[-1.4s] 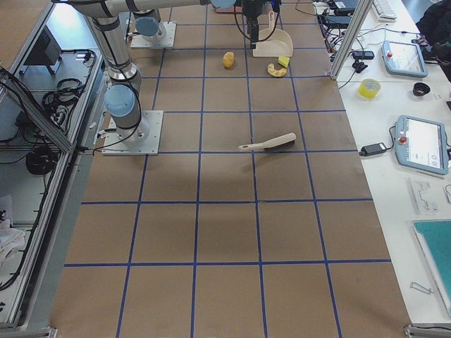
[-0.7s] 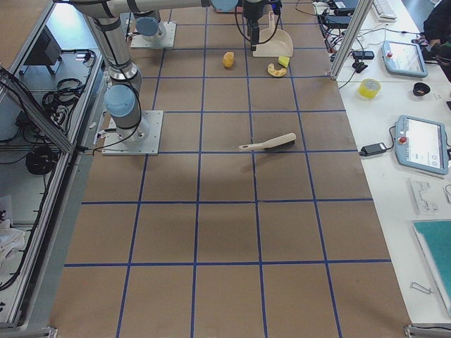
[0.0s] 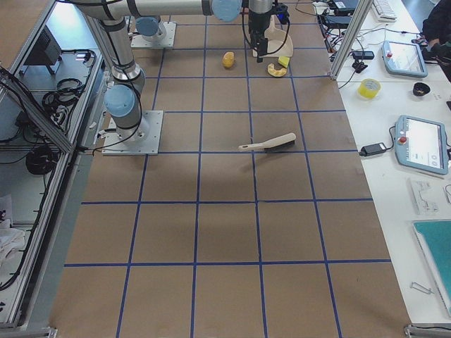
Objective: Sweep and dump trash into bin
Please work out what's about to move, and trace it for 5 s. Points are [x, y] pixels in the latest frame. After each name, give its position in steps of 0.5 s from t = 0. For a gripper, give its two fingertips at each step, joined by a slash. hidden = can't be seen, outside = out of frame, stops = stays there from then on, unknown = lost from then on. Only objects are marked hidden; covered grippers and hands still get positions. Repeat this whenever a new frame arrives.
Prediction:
beige hand brush: [272, 144] [272, 144] [272, 144] [272, 144] [272, 144] [272, 144] [272, 144] [270, 141] [271, 133] [278, 119] [285, 105]
robot's left gripper: outside outside outside outside outside outside outside outside outside outside [260, 8]/[275, 8]
robot's right gripper: [254, 49]/[260, 62] [257, 86]/[266, 100] [252, 127]/[266, 140] [249, 136]/[263, 148] [240, 142]/[251, 154] [240, 145]/[248, 155] [243, 146]/[250, 154] [244, 147]/[249, 154] [245, 149]/[249, 153] [251, 136]/[254, 140] [259, 105]/[260, 109]

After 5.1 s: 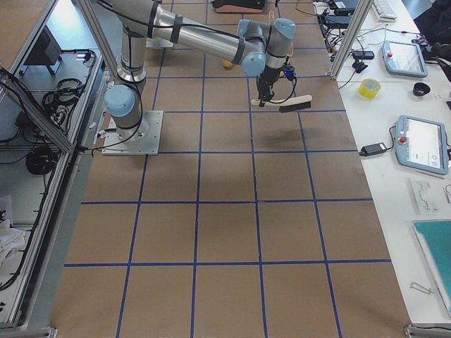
beige hand brush: [286, 104] [287, 93] [287, 83] [282, 75] [278, 70] [276, 65] [273, 60] [270, 52] [266, 45] [255, 50] [243, 55]
beige dustpan: [273, 41] [273, 41] [273, 41] [273, 41] [273, 42] [274, 42] [274, 42] [274, 42] [273, 41] [263, 40] [252, 39]
curved croissant piece: hidden hidden [276, 71] [276, 71] [275, 67] [274, 62] [273, 58] hidden hidden hidden hidden
robot's left gripper: [261, 9]/[275, 9] [263, 14]/[278, 14] [265, 20]/[279, 19] [264, 23]/[277, 22] [266, 27]/[273, 26] [268, 26]/[273, 25] [268, 28]/[273, 27] [268, 28]/[273, 28] [268, 28]/[273, 27] [268, 24]/[273, 24] [259, 21]/[264, 21]
robot's right gripper: [260, 103]/[261, 106] [264, 86]/[265, 89] [263, 79]/[264, 81] [259, 71]/[259, 73] [253, 67]/[253, 69] [251, 62]/[252, 65] [252, 61]/[252, 63] [249, 52]/[250, 55] [246, 44]/[247, 47] [243, 43]/[244, 45] [222, 47]/[222, 49]

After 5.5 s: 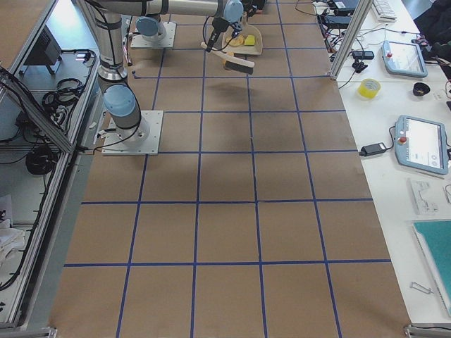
beige hand brush: [232, 61] [229, 60] [228, 58] [234, 52] [241, 48] [256, 60] [270, 73] [275, 102] [281, 131] [280, 138] [277, 140]
beige dustpan: [242, 38] [237, 40] [233, 41] [233, 41] [233, 42] hidden hidden hidden hidden hidden hidden
yellow sponge piece: [249, 40] [244, 42] [239, 43] [239, 42] [239, 42] hidden hidden hidden hidden hidden hidden
curved croissant piece: [235, 41] [230, 43] [226, 45] [227, 43] [228, 42] hidden hidden hidden hidden hidden hidden
orange bread roll: [228, 60] [229, 57] [229, 54] [231, 49] [232, 44] hidden hidden hidden hidden hidden hidden
robot's left gripper: [242, 21]/[247, 22] [231, 23]/[236, 23] [228, 26]/[233, 26] [229, 26]/[234, 27] [230, 26]/[235, 26] [235, 24]/[240, 24] [246, 9]/[251, 8] outside outside outside outside
robot's right gripper: [209, 49]/[208, 51] [204, 47]/[202, 50] [208, 47]/[207, 50] [217, 43]/[216, 46] [218, 42]/[217, 45] [228, 41]/[228, 45] [243, 68]/[242, 72] [255, 110]/[256, 114] [255, 130]/[255, 135] [249, 134]/[249, 139] [248, 136]/[248, 141]

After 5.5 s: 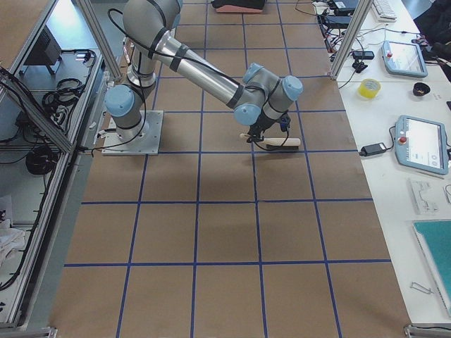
robot's left gripper: outside outside outside outside outside outside outside outside outside outside [265, 9]/[271, 9]
robot's right gripper: [248, 137]/[248, 142] [247, 137]/[248, 142] [247, 137]/[248, 143] [248, 137]/[249, 144] [258, 128]/[259, 137] [259, 71]/[261, 86] [248, 36]/[249, 51] [251, 33]/[252, 47] stops

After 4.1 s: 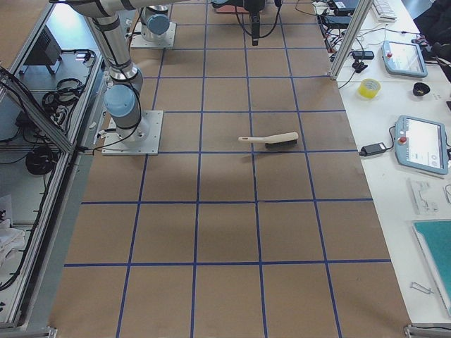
beige dustpan: hidden hidden [268, 26] [268, 33] [269, 39] stops
robot's left gripper: outside outside [265, 12]/[270, 12] [264, 20]/[269, 21] [266, 25]/[271, 25] [267, 25]/[272, 25] [267, 26]/[272, 26] [267, 30]/[272, 30] [267, 28]/[273, 28] [268, 27]/[273, 27] [266, 22]/[274, 22]

